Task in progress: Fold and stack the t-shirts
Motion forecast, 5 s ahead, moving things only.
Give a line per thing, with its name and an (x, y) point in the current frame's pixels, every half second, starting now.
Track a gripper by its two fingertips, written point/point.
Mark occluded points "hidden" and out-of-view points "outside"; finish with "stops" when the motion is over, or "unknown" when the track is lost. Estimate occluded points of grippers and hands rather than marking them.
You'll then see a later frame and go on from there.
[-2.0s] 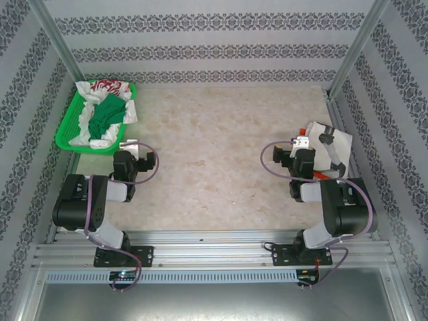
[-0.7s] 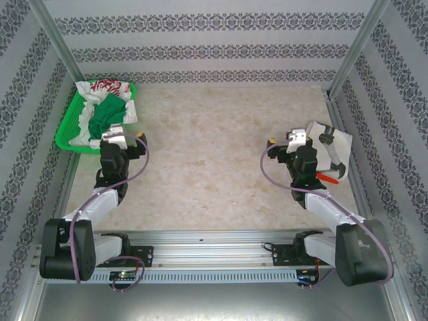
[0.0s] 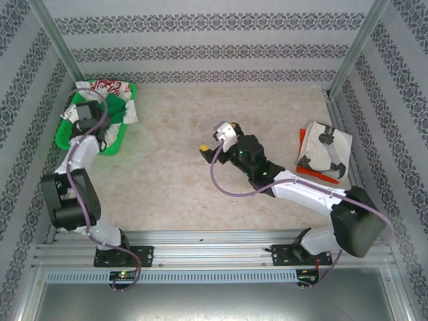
green t-shirt: (107, 116) (107, 116) (106, 111) (105, 106) (126, 114) (147, 122) (168, 130) (166, 129) (165, 129) (165, 135) (166, 146)
robot's left gripper: (81, 135)/(98, 117) (89, 121)/(102, 106) (100, 114)/(100, 114) (84, 77)/(84, 77) (118, 50)/(119, 49) (157, 82)/(157, 82) (153, 98)/(159, 94) (151, 116)/(173, 107) (161, 153)/(173, 145) (171, 154)/(171, 154) (165, 174)/(165, 174)
robot's right gripper: (204, 143)/(224, 127) (190, 153)/(208, 136) (190, 153)/(208, 135) (190, 153)/(209, 135) (195, 150)/(214, 134) (202, 144)/(222, 132) (203, 144)/(223, 132) (206, 143)/(226, 134) (203, 140)/(223, 133) (206, 138)/(226, 132) (187, 126)/(205, 122)

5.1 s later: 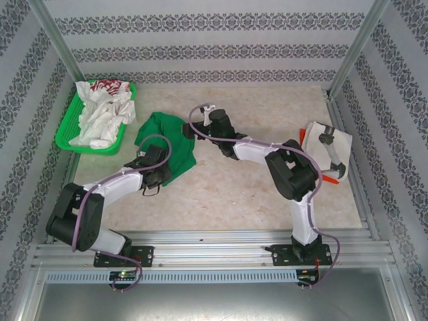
green t-shirt: (166, 147) (165, 149) (186, 141) (210, 124) (213, 147) (213, 153) (212, 157) (206, 155) stops
robot's left gripper: (164, 176)/(164, 176) (161, 176)/(161, 176) (151, 152)/(151, 152) (153, 95)/(153, 95) (159, 100)/(159, 100) (156, 107)/(156, 107) (157, 119)/(157, 119) (149, 120)/(173, 118) (184, 159)/(203, 155) (195, 172)/(204, 166) (205, 168)/(207, 167)
robot's right gripper: (185, 125)/(203, 122) (179, 127)/(183, 127) (199, 109)/(199, 109) (221, 95)/(221, 95) (221, 116)/(221, 116) (216, 119)/(216, 119) (205, 115)/(206, 115) (211, 122)/(228, 118) (222, 167)/(240, 163) (220, 174)/(237, 171) (216, 177)/(234, 173)

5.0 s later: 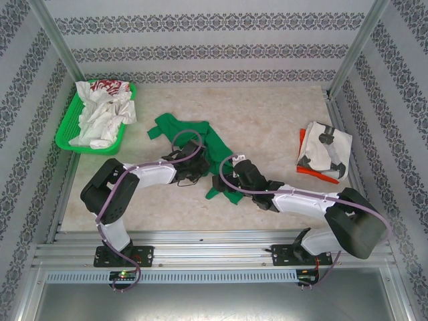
green t-shirt: (203, 156) (211, 157) (219, 159) (217, 155) (214, 151) stops
robot's left gripper: (205, 168)/(206, 167) (195, 157)/(195, 157) (170, 154)/(170, 154) (173, 146)/(173, 146) (160, 148)/(180, 139) (171, 165)/(181, 157) (174, 167)/(181, 158) (177, 166)/(181, 157) (181, 171)/(184, 161) (183, 164)/(185, 157) (183, 162)/(183, 162)
robot's right gripper: (215, 177)/(233, 174) (233, 173)/(233, 173) (257, 151)/(257, 151) (251, 136)/(251, 136) (250, 129)/(250, 129) (250, 133)/(250, 133) stops

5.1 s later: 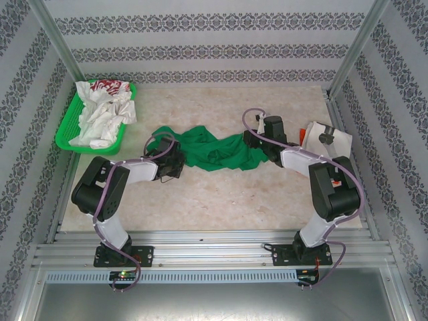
green t-shirt: (213, 148) (205, 152) (197, 156) (193, 158) (193, 158) (194, 158) (195, 157) (197, 138) (199, 120) (201, 139) (204, 146)
robot's left gripper: (182, 162)/(182, 162) (171, 152)/(171, 152) (147, 147)/(147, 147) (140, 155)/(140, 155) (138, 153)/(138, 153) (139, 141)/(139, 141) (140, 142)/(140, 142) (138, 130)/(138, 130) (124, 75)/(124, 75) (136, 158)/(136, 158) (137, 172)/(137, 172)
robot's right gripper: (246, 134)/(252, 134) (255, 149)/(270, 152) (244, 168)/(255, 170) (240, 162)/(250, 165) (245, 149)/(245, 149) (243, 136)/(254, 139) (239, 158)/(241, 159) (251, 120)/(251, 120) (263, 72)/(263, 72) (241, 163)/(257, 160) (254, 149)/(266, 156)

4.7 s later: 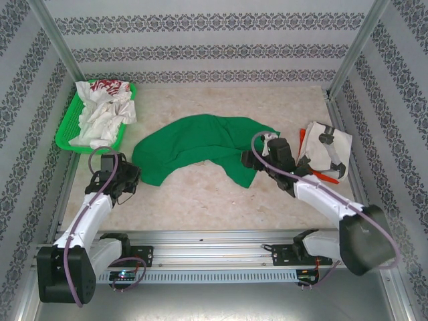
robot's right gripper: (245, 154)/(261, 155) (255, 149)/(264, 155) (255, 149)/(261, 153) (255, 151)/(255, 151) (251, 156)/(251, 156) (240, 186)/(250, 193) (234, 185)/(241, 189) (233, 191)/(242, 193) (239, 191)/(239, 191) (241, 188)/(245, 189) (233, 187)/(242, 187)

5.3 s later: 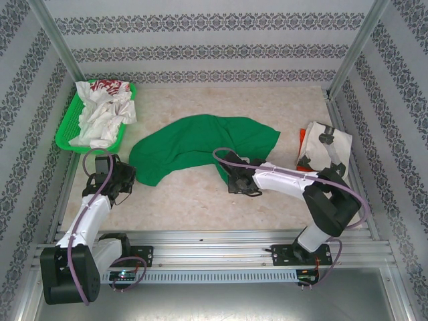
green t-shirt: (204, 148) (204, 149) (203, 149) (193, 151) (198, 153) (206, 131) (201, 82) (192, 75) (186, 101) (189, 69) (191, 37)
robot's left gripper: (134, 171)/(134, 171) (134, 171)/(134, 171) (131, 171)/(131, 171) (105, 145)/(105, 145) (114, 139)/(114, 139) (133, 97)/(133, 97) (112, 24)/(112, 24) (64, 27)/(64, 27) (58, 31)/(58, 31) (91, 27)/(91, 27) outside
robot's right gripper: (234, 187)/(244, 187) (236, 191)/(242, 191) (250, 186)/(250, 186) (269, 148)/(269, 148) (273, 131)/(273, 131) (263, 90)/(263, 90) (268, 24)/(268, 24) (292, 23)/(292, 23) (292, 33)/(292, 33) (277, 33)/(277, 33) outside

